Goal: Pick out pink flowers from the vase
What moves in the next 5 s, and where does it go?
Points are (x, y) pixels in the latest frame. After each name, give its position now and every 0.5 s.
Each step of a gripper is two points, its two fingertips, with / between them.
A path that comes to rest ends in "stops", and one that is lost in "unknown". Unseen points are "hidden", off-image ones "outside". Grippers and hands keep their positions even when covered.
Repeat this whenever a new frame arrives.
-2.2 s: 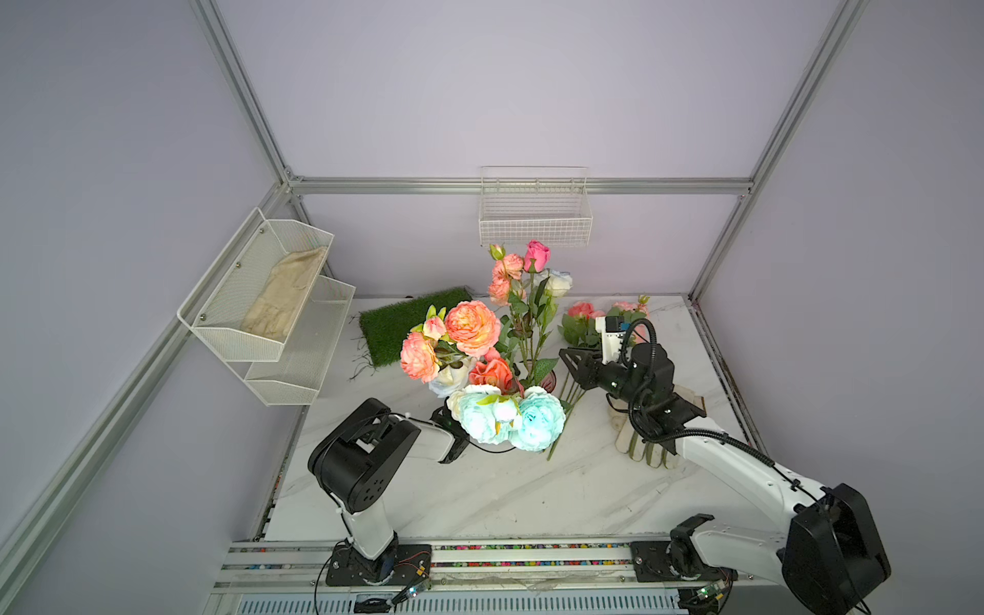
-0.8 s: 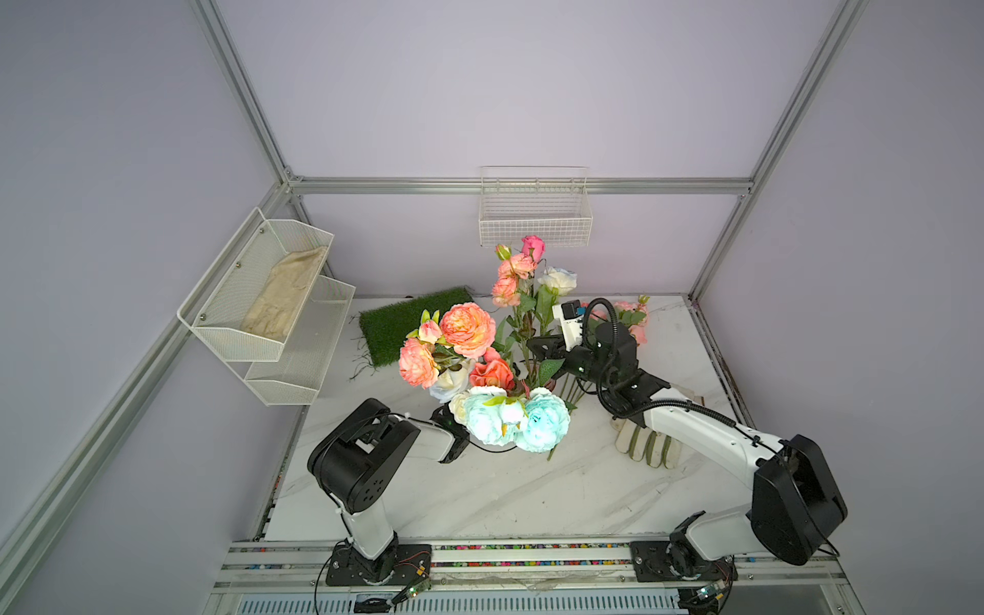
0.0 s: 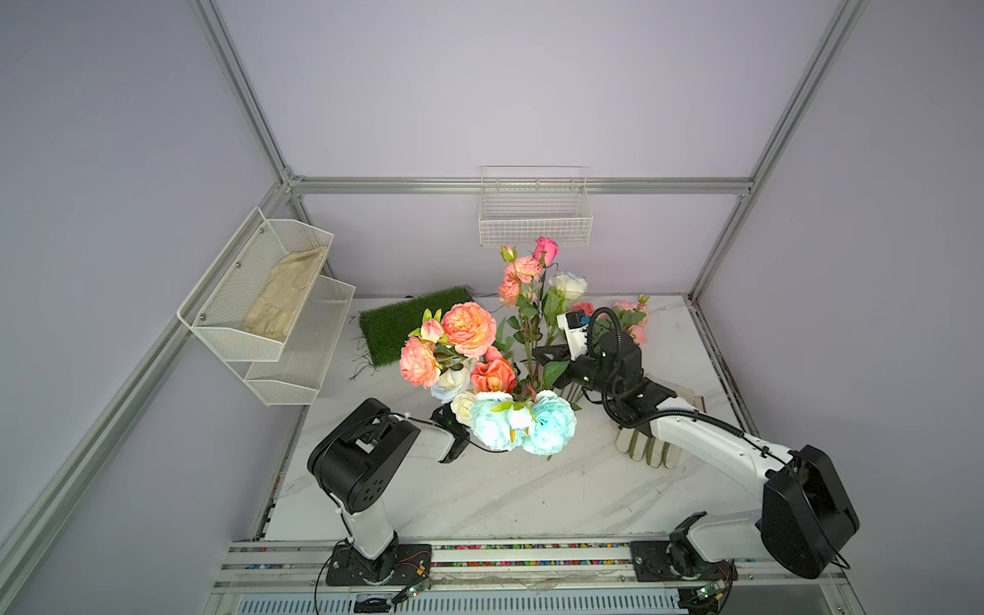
pink rose: (543, 301) (554, 288) (669, 237) (653, 305) (620, 362) (612, 378) stops
small peach-pink flower spray: (523, 309) (524, 309) (524, 309) (524, 309) (524, 309) (524, 309) (518, 304) (527, 297) (592, 276) (675, 273) (656, 325)
light blue peony spray: (523, 418) (525, 421) (526, 421) (526, 422) (526, 423) (526, 423) (533, 406) (538, 403) (542, 414) (545, 420) (544, 423)
right gripper: (534, 352)/(538, 347) (538, 340)/(543, 337) (614, 295)/(620, 291) (617, 341)/(625, 332) (578, 357)/(588, 349) (542, 363)/(554, 355) (525, 354)/(533, 349) (525, 344)/(530, 340) (571, 322)/(576, 318) (638, 315)/(645, 308) (630, 349)/(639, 337)

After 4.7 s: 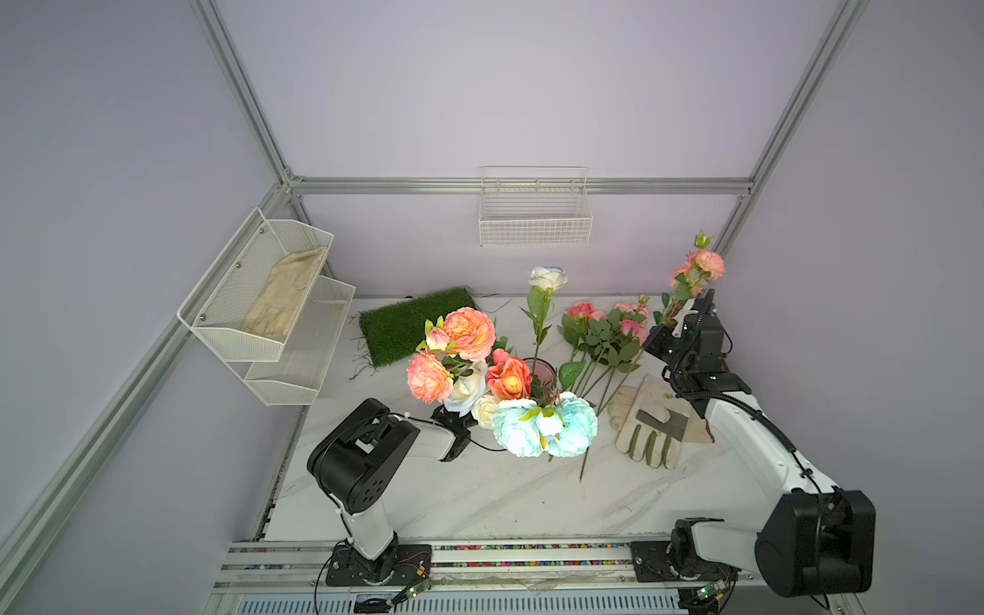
small peach-pink flower spray: (680, 300) (635, 347) (641, 377) stops
coral rose: (514, 381) (514, 381) (514, 381) (510, 379) (500, 364) (499, 298) (486, 296) (487, 294) (496, 288) (527, 269) (593, 254)
large peach-pink peony spray: (461, 357) (461, 357) (461, 358) (461, 351) (465, 322) (552, 260) (552, 266) (555, 261) (559, 263) (571, 266) (572, 266)
light blue peony spray: (544, 423) (544, 423) (544, 423) (538, 406) (520, 342) (545, 284) (544, 265) (522, 261) (528, 258) (542, 259) (540, 260)
cream rose: (497, 407) (497, 407) (497, 407) (490, 401) (471, 372) (490, 299) (474, 307) (475, 304) (475, 303) stops
pale blue-white rose: (477, 391) (477, 391) (477, 392) (476, 383) (476, 344) (523, 289) (530, 289) (512, 289) stops
right gripper: (649, 338)/(657, 327) (613, 358)/(624, 346) (567, 380)/(577, 367) (542, 392)/(551, 381) (507, 385)/(514, 379) (521, 355)/(527, 349) (521, 350)/(530, 342) (510, 343)/(520, 336) (513, 337)/(518, 332) (528, 327)/(533, 324) (574, 315)/(580, 310)

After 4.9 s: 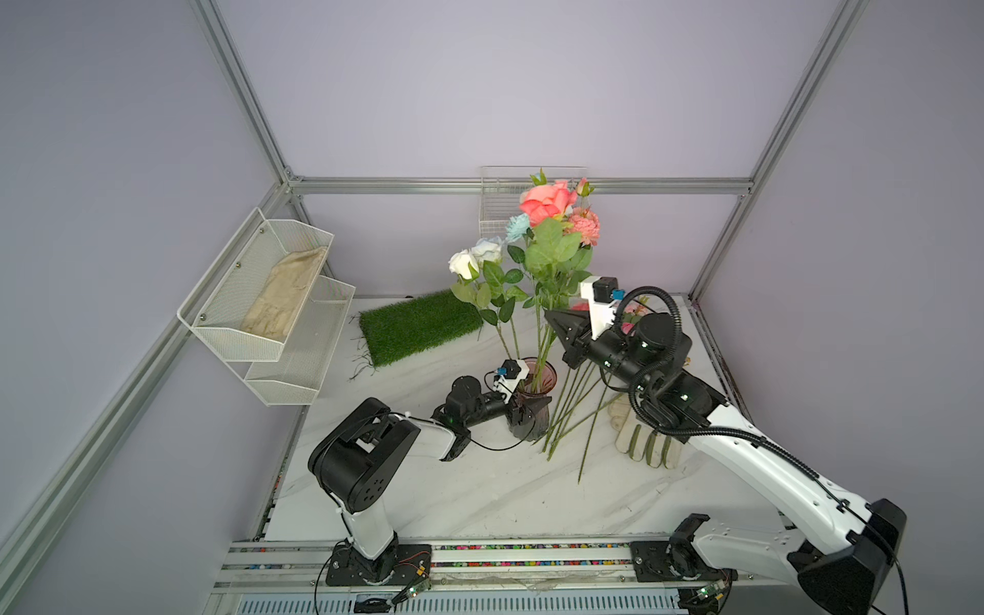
coral rose: (552, 249) (706, 268) (654, 333) (629, 366) stops
large peach-pink peony spray: (572, 266) (570, 266) (570, 266) (570, 266) (570, 266) (559, 265) (557, 260) (594, 237) (683, 199) (750, 229) (634, 325)
right gripper: (544, 314)/(549, 311) (657, 318)/(664, 307) (607, 333)/(618, 324) (553, 345)/(564, 339) (546, 334)/(555, 330) (542, 328)/(549, 323) (537, 324)/(543, 321) (556, 311)/(562, 307) (615, 285)/(621, 279) (672, 300)/(680, 289) (614, 356)/(625, 344)

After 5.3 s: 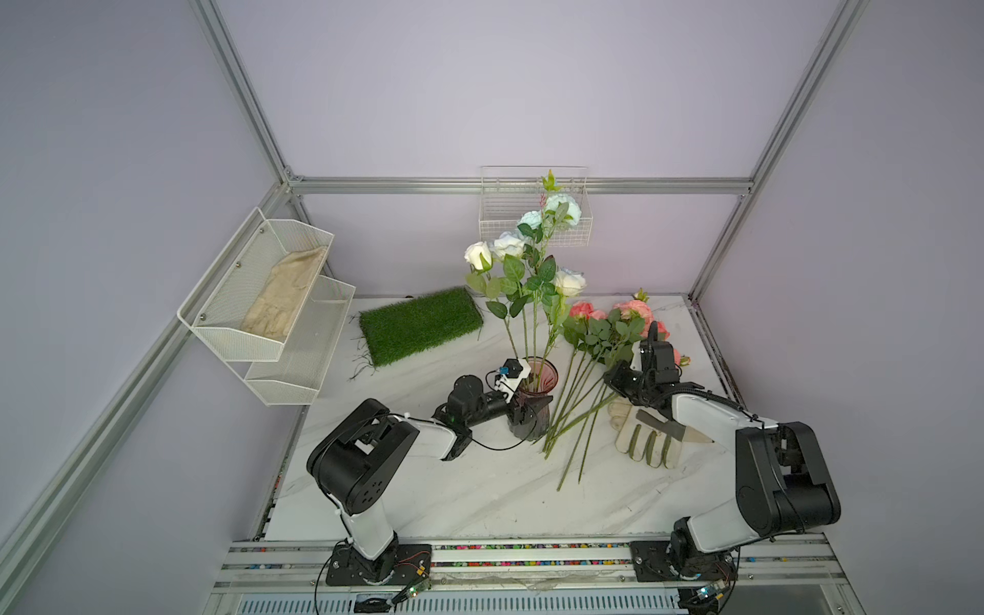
light blue peony spray: (544, 257) (530, 255) (516, 253) stops
white rose: (557, 317) (549, 313) (542, 309) stops
cream rose: (494, 294) (485, 296) (476, 299) stops
pale blue-white rose: (518, 288) (509, 287) (499, 286) stops
left gripper: (532, 383)/(552, 397) (527, 381)/(551, 397) (522, 380)/(549, 397) (520, 379)/(548, 397) (512, 377)/(543, 398) (473, 393)/(506, 405) (401, 395)/(449, 395) (374, 382)/(425, 379) (369, 378)/(418, 374) stops
right gripper: (604, 377)/(618, 363) (601, 377)/(617, 364) (597, 378)/(617, 366) (598, 377)/(618, 365) (604, 373)/(624, 361) (618, 373)/(639, 361) (626, 380)/(660, 373) (617, 383)/(662, 381) stops

